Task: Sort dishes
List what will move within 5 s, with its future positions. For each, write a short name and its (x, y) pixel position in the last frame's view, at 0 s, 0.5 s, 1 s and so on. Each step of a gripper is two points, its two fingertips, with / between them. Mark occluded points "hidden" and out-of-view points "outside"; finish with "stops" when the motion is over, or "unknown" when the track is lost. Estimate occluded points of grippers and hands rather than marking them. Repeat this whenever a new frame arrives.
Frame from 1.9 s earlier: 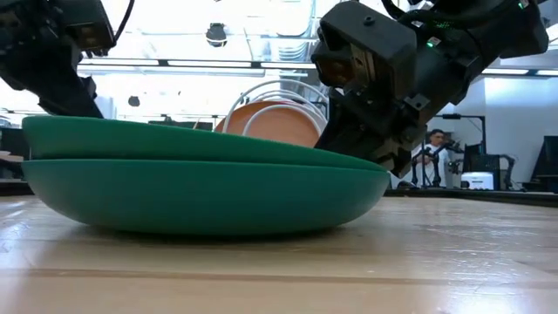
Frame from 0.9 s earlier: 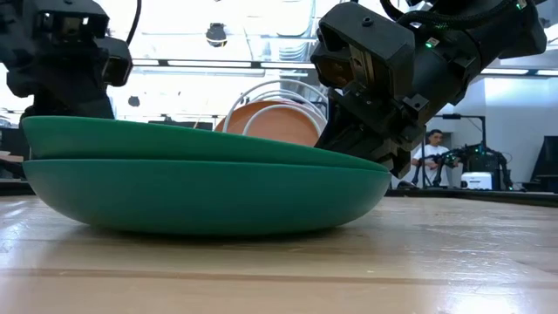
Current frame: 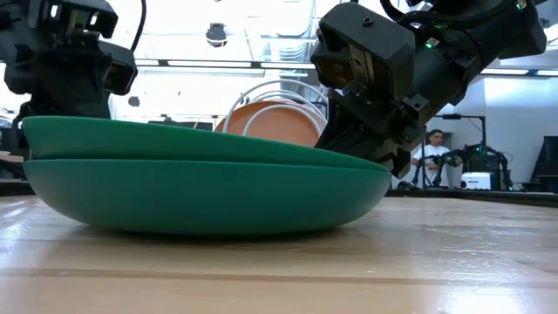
green plate: (204, 166) (219, 167) (205, 167) (165, 167) (176, 113) (199, 44) (216, 22) (230, 12) (245, 2) (266, 3) (281, 1)
green plate: (206, 194) (221, 193) (201, 194) (161, 195) (140, 198) (125, 202) stops
robot's left gripper: (99, 157)/(109, 134) (107, 165)/(117, 141) (108, 165)/(113, 152) (122, 161)/(122, 161) (158, 121)/(158, 121) (178, 67)/(178, 67) (189, 24)/(189, 24) outside outside outside outside
robot's right gripper: (292, 191)/(292, 192) (294, 193)/(294, 194) (293, 192)/(293, 193) (291, 178)/(292, 179) (322, 80)/(325, 84) outside outside outside outside outside outside

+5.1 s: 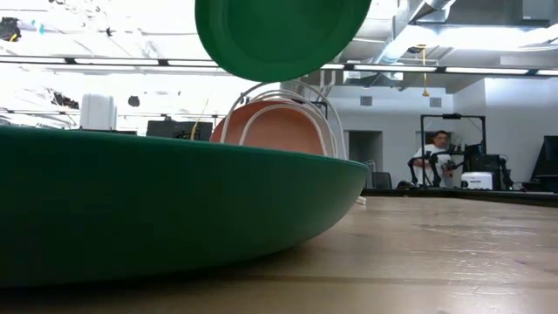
green plate: (283, 0) (280, 0) (275, 0) (270, 0) (266, 0) hidden hidden hidden hidden hidden hidden

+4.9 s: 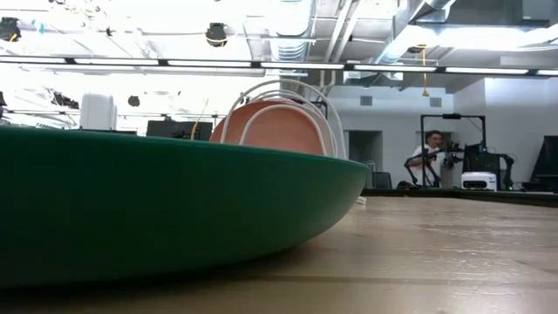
green plate: hidden hidden (248, 0) hidden hidden hidden (231, 0) (222, 0) (219, 0) hidden hidden
robot's left gripper: outside outside outside outside outside outside (255, 7)/(255, 7) (246, 6)/(246, 6) outside outside outside

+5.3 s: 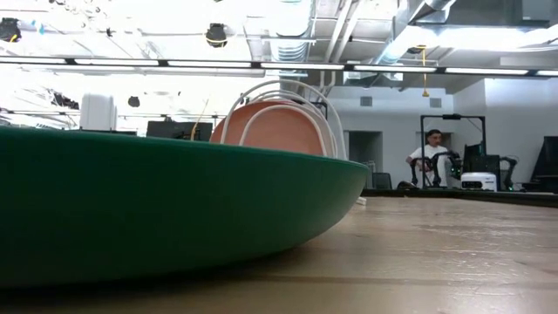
green plate: hidden (224, 0) (203, 0) (196, 0) (235, 0) hidden (276, 0) (274, 10) (269, 34) (271, 54) (275, 72)
robot's left gripper: outside outside outside outside outside outside outside outside (226, 11)/(226, 11) (229, 34)/(229, 34) (240, 51)/(240, 51)

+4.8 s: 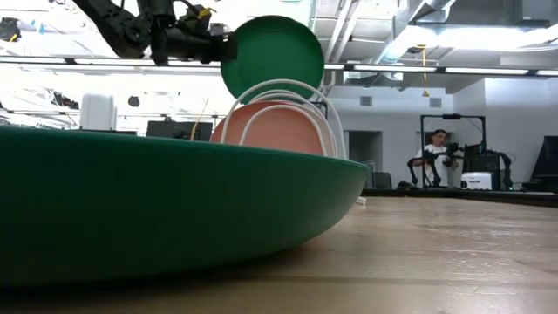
green plate: (272, 65) (280, 82) (279, 94) (272, 100) (265, 114) (265, 123) (264, 129) (267, 138) (271, 145) stops
robot's left gripper: (236, 46)/(236, 46) (243, 52)/(243, 52) (246, 59)/(246, 59) (239, 68)/(239, 68) (231, 77)/(231, 77) (231, 88)/(232, 88) (232, 92)/(234, 92) (235, 93)/(236, 94) (233, 94)/(239, 95) (230, 77)/(235, 79) (207, 43)/(211, 42)

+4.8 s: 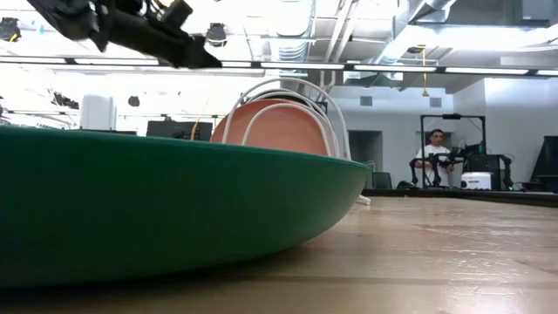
green plate: (122, 202) (122, 202) (122, 202) (122, 202) (122, 202) (122, 202) (122, 202) (112, 203) (88, 205) (118, 150) (203, 36)
robot's left gripper: (216, 55)/(221, 56) (201, 51)/(200, 43) (174, 61)/(169, 48) (151, 72)/(140, 52) (121, 103)/(106, 85) (105, 164)/(92, 157) (113, 164)/(105, 153) (115, 197)/(108, 193) (124, 190)/(123, 190) (176, 92)/(176, 92) outside

